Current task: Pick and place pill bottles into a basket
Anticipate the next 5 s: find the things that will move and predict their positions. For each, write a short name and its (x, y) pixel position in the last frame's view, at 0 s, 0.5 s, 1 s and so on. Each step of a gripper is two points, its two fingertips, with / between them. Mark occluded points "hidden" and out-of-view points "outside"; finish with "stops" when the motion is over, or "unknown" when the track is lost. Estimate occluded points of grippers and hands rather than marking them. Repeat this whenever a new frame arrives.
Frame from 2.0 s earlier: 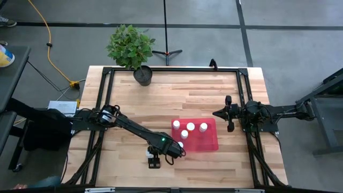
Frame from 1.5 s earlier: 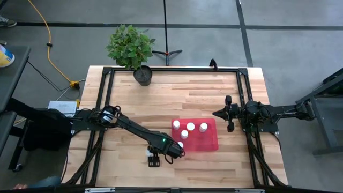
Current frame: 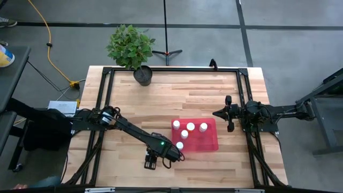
white pill bottle: (151, 151) (151, 151) (150, 151) (151, 151) (152, 151) (159, 147) (156, 148) (148, 145) (142, 139) hidden hidden
robot's left gripper: (151, 149)/(150, 157) (151, 149)/(150, 157) (151, 149)/(149, 157) (153, 149)/(151, 157) (154, 149)/(152, 157) (164, 146)/(162, 153) (164, 144)/(163, 151) (162, 140)/(161, 149) (145, 135)/(145, 149) (137, 127)/(140, 139) (133, 117)/(136, 129)

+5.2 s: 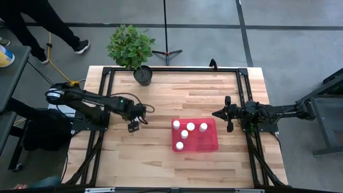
white pill bottle: hidden hidden (137, 118) (137, 117) (138, 117) (143, 117) (157, 114) (166, 111) (174, 110) (182, 112) (188, 115)
robot's left gripper: (133, 114)/(136, 125) (135, 112)/(138, 122) (136, 113)/(138, 123) (136, 113)/(137, 123) (137, 114)/(137, 121) (142, 115)/(143, 121) (158, 112)/(160, 117) (169, 107)/(171, 113) (174, 105)/(175, 111) (186, 111)/(188, 118) (190, 112)/(191, 119)

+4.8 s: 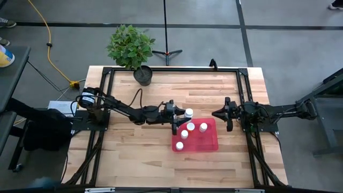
robot's left gripper: (190, 112)/(191, 119) (190, 112)/(191, 119) (190, 113)/(191, 119) (190, 113)/(191, 119) (190, 113)/(191, 119) (190, 112)/(191, 119) (190, 112)/(191, 118) (190, 112)/(191, 118) (190, 112)/(191, 119) (189, 109)/(192, 120) (181, 110)/(182, 120)
robot's right gripper: (212, 114)/(212, 114) (212, 112)/(212, 110) (215, 110)/(214, 103) (204, 108)/(204, 99) (195, 114)/(194, 105) (190, 117)/(189, 108) (188, 116)/(187, 108) stops

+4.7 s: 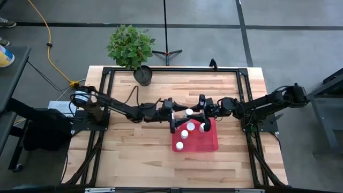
white pill bottle: (188, 115) (188, 115) (188, 115) (188, 117) (190, 124) (198, 130) (208, 128) (206, 128) (203, 132) (199, 135) (197, 137)
robot's left gripper: (189, 109)/(191, 120) (171, 106)/(172, 114) (142, 106)/(143, 108) (133, 100)/(134, 101) (133, 99)/(134, 100) (133, 97)/(133, 99) (132, 97)/(133, 98) (132, 96)/(133, 97) stops
robot's right gripper: (187, 115)/(187, 110) (187, 114)/(187, 110) (187, 115)/(187, 110) (187, 115)/(187, 110) (188, 119)/(187, 114) (196, 136)/(193, 132) (209, 128)/(207, 123) (204, 130)/(203, 125) (203, 134)/(202, 129) (197, 136)/(196, 131) (195, 138)/(194, 133)

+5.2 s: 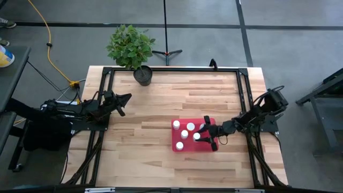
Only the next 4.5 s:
robot's left gripper: (131, 94)/(132, 96) (131, 94)/(132, 96) (131, 95)/(132, 95) (131, 95)/(132, 95) (132, 95)/(132, 96) (132, 95)/(132, 97) (135, 103)/(136, 104) (136, 106)/(136, 107) stops
robot's right gripper: (195, 140)/(194, 135) (195, 140)/(194, 134) (195, 140)/(194, 134) (199, 124)/(199, 122) (203, 118)/(202, 118) (215, 111)/(215, 111) (219, 106)/(219, 106) (219, 106)/(219, 106) (215, 108)/(215, 108) (215, 109)/(215, 109)

